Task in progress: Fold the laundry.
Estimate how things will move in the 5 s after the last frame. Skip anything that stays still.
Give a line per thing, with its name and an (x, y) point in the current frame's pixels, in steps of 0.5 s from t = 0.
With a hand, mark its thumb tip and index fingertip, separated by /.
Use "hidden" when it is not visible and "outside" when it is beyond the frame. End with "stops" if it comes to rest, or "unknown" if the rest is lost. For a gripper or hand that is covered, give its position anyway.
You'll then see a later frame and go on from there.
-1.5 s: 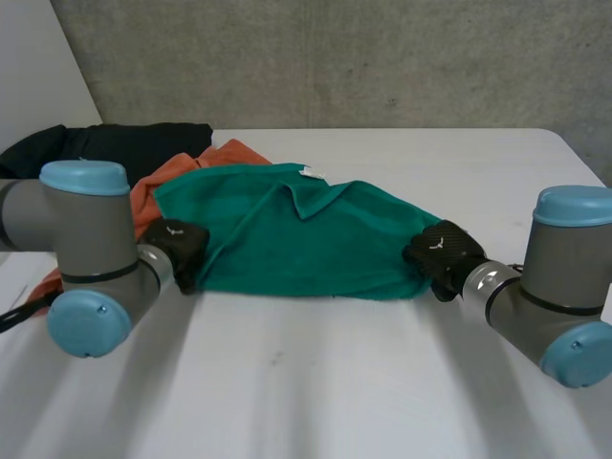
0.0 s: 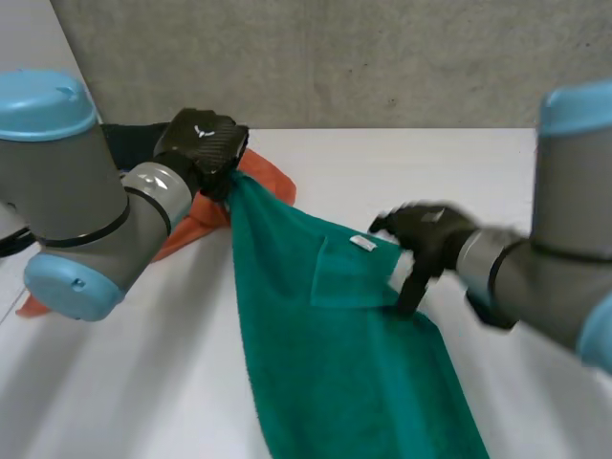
green towel: (339, 339) (328, 307) (318, 275) (321, 267) (325, 258) (331, 256) (336, 254) (341, 252) (339, 240) (344, 253) (329, 236)
left black-gloved robot hand: (224, 194)/(233, 176) (225, 134)/(236, 114) (226, 75)/(238, 52) (225, 123)/(247, 79) (225, 172)/(256, 107) (232, 226)/(259, 168) (239, 279)/(263, 229) (247, 333)/(266, 291) (236, 262)/(249, 241) (232, 251)/(243, 235) (217, 255)/(228, 237)
right black-gloved robot hand: (402, 312)/(372, 229) (403, 197)/(382, 147) (404, 82)/(393, 64) (386, 137)/(376, 118) (369, 192)/(359, 172) (399, 218)/(388, 197) (428, 243)/(417, 222) (458, 269)/(447, 248) (467, 257)/(456, 235) (456, 249)/(441, 230) (440, 255)/(426, 231)

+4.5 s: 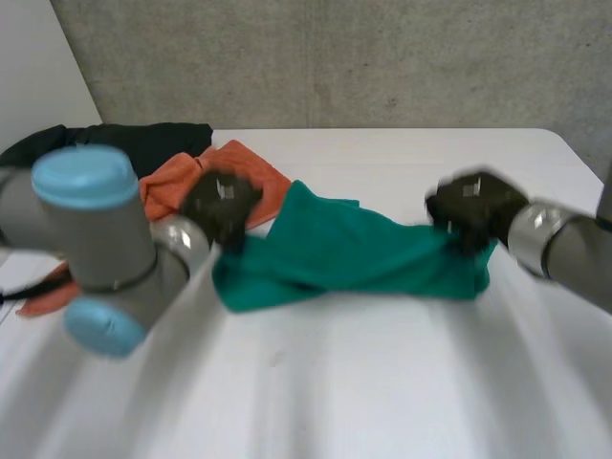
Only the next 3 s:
green towel: (344, 253) (329, 236) (324, 233) (328, 240) (325, 251) (342, 193) (337, 152)
left black-gloved robot hand: (232, 251)/(243, 235) (217, 255)/(228, 237) (212, 259)/(223, 241) (212, 264)/(226, 248) (176, 268)/(191, 251) (130, 132)/(144, 116) (133, 129)/(146, 113)
right black-gloved robot hand: (456, 249)/(441, 230) (440, 255)/(426, 231) (440, 263)/(428, 238) (452, 273)/(441, 250) (487, 285)/(471, 264) (545, 168)/(529, 146) (549, 129)/(537, 108)

